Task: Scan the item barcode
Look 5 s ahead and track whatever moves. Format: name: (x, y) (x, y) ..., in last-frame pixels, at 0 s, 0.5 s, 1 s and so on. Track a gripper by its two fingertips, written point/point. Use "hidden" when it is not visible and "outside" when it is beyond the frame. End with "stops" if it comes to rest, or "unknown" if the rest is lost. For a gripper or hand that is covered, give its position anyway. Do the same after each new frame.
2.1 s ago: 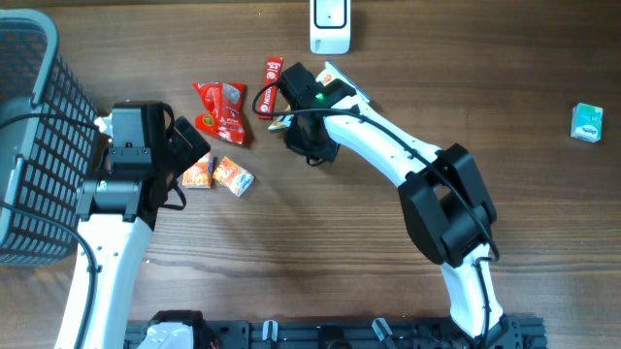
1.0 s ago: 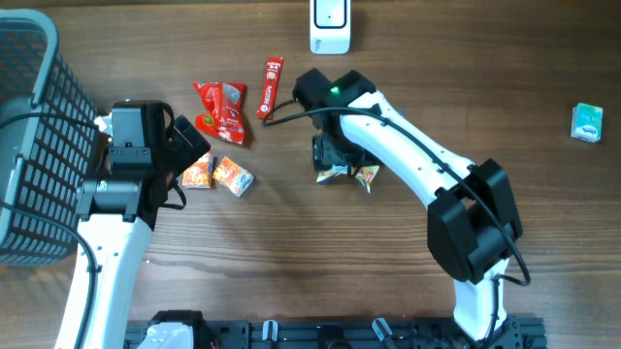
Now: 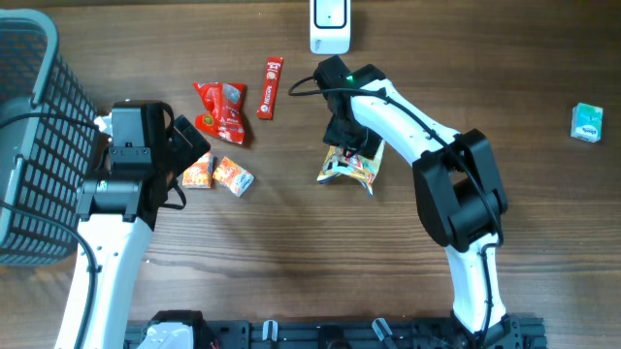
pale yellow snack bag: (356, 140) (353, 130) (344, 118) (372, 95) (393, 89) (353, 150) (346, 162) (346, 162) (346, 162) (348, 154) (363, 147)
robot's right gripper: (343, 145)/(366, 153) (354, 138)/(354, 138) (337, 122)/(337, 122) (404, 76)/(403, 76) (388, 100)/(388, 100) (358, 149)/(370, 160) (400, 112)/(439, 127) (369, 162)/(402, 176) (357, 176)/(379, 196) (335, 184)/(347, 193) (372, 181)/(373, 182)

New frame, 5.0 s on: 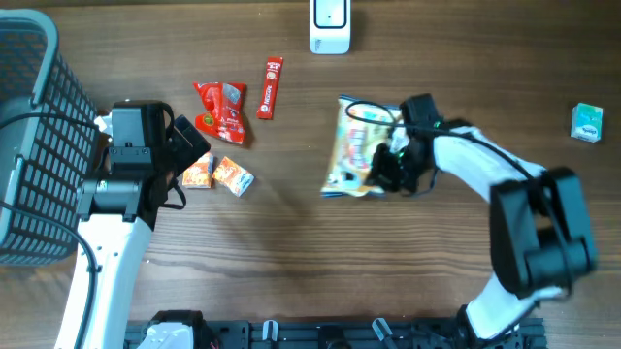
pale yellow snack bag: (363, 147) (394, 119) (370, 136) (347, 176) (349, 184) (349, 184) (350, 173) (351, 160) (342, 135) (323, 136) (314, 168)
robot's right gripper: (372, 181)/(373, 182) (417, 144)/(419, 144) (395, 178)/(396, 178) (329, 181)/(374, 161) (350, 160)/(394, 148) (344, 203)/(384, 189) (351, 194)/(366, 189) (359, 180)/(360, 179) (350, 136)/(350, 136) (336, 132)/(336, 131) (326, 173)/(326, 173)

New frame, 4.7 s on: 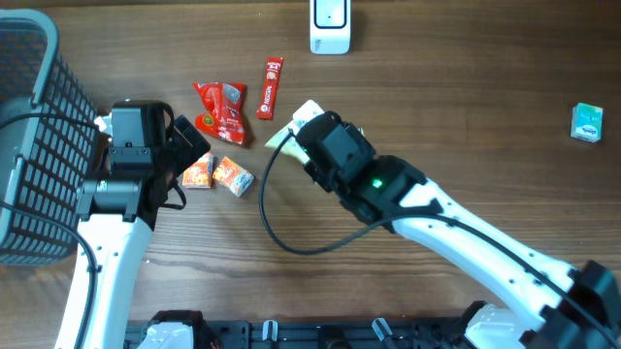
pale yellow snack bag: (315, 143) (312, 184) (310, 179) (307, 174) (339, 118) (348, 83) (347, 81) (347, 85) (347, 86) (343, 96) (339, 109)
robot's left gripper: (150, 167)/(191, 134) (155, 166)/(196, 134) (155, 166)/(196, 134) (155, 166)/(196, 134) (155, 166)/(196, 134) (157, 166)/(197, 134) (157, 166)/(197, 134) (158, 166)/(199, 134) (174, 168)/(213, 138) (190, 170)/(227, 140) (216, 162)/(249, 134)
robot's right gripper: (326, 141)/(326, 140) (336, 195)/(344, 187) (320, 209)/(348, 177) (323, 189)/(324, 187) (362, 142)/(364, 140) (363, 84)/(366, 84) (362, 99)/(364, 98) (362, 99)/(364, 98) (362, 102)/(364, 102) (349, 144)/(352, 142) (349, 121)/(352, 120)

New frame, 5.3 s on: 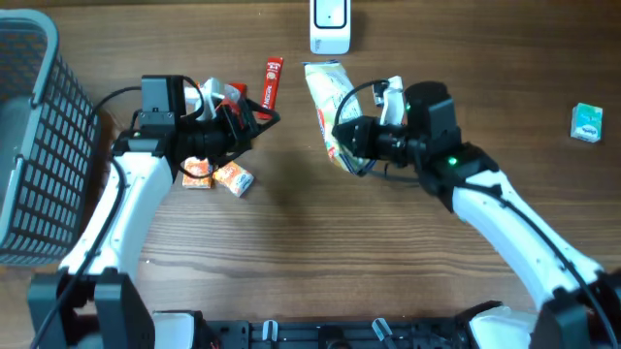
pale yellow snack bag: (337, 116) (330, 116) (323, 116) (313, 128) (301, 143) (309, 157) (315, 169) (311, 167) (310, 165) (307, 149) (321, 82)
robot's left gripper: (252, 141)/(277, 118) (291, 125)/(312, 112) (301, 116)/(318, 107) (311, 111)/(311, 111) (281, 133)/(281, 133) (300, 146)/(300, 146) (273, 154)/(316, 138) (190, 117)/(228, 84) (164, 133)/(203, 97) (164, 136)/(203, 100) (164, 144)/(203, 108)
robot's right gripper: (335, 130)/(337, 131) (319, 128)/(319, 130) (318, 132)/(318, 134) (320, 119)/(324, 135) (372, 87)/(376, 103) (361, 126)/(401, 119) (333, 148)/(374, 123) (314, 160)/(342, 131) (292, 195)/(318, 157) (311, 172)/(311, 172) (314, 69)/(316, 68)

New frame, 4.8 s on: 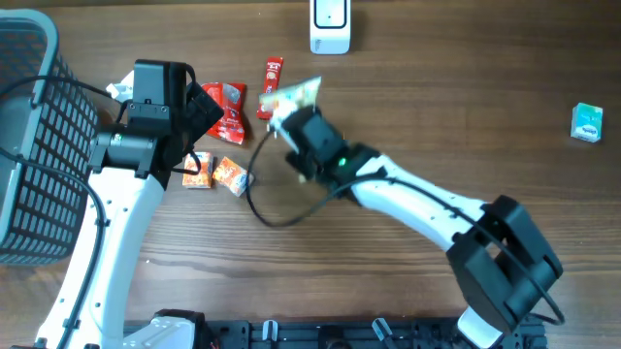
pale yellow snack bag: (303, 124) (347, 19) (333, 24) (333, 21) (360, 18) (457, 38) (564, 92) (610, 148) (615, 169) (610, 174) hidden
robot's left gripper: (164, 140)/(203, 104) (163, 145)/(203, 109) (163, 145)/(203, 110) (164, 147)/(204, 112) (164, 147)/(204, 112) (165, 147)/(204, 112) (165, 148)/(205, 114) (166, 149)/(206, 114) (166, 149)/(206, 114) (169, 152)/(209, 117) (170, 158)/(212, 126)
robot's right gripper: (302, 134)/(303, 133) (350, 14)/(352, 14) (323, 24)/(324, 24) (321, 24)/(322, 24) (333, 23)/(335, 23) (473, 16)/(474, 17) (597, 89)/(597, 90) outside outside outside (468, 81)/(501, 109)

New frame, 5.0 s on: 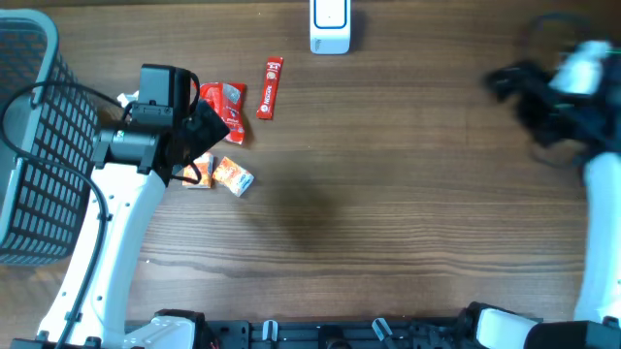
red candy pouch: (221, 111) (221, 111) (221, 111) (222, 111) (223, 111) (223, 110) (223, 109) (236, 124) (281, 151) (316, 169) (314, 171)
robot's left gripper: (170, 158)/(212, 126) (161, 164)/(206, 135) (158, 165)/(202, 135) (189, 134)/(232, 114) (201, 116)/(240, 100) (203, 114)/(237, 103) (217, 107)/(219, 106) (229, 108)/(230, 108) (283, 148)/(284, 148) (306, 167)/(337, 160) (243, 124)/(284, 103)
robot's right gripper: (468, 81)/(501, 109) (325, 129)/(361, 133) (289, 155)/(324, 157) (287, 152)/(322, 155) (288, 154)/(323, 156) (289, 154)/(324, 156) (290, 153)/(325, 156) (297, 149)/(333, 152) (356, 123)/(386, 141) (366, 129)/(392, 149) (343, 144)/(373, 160)

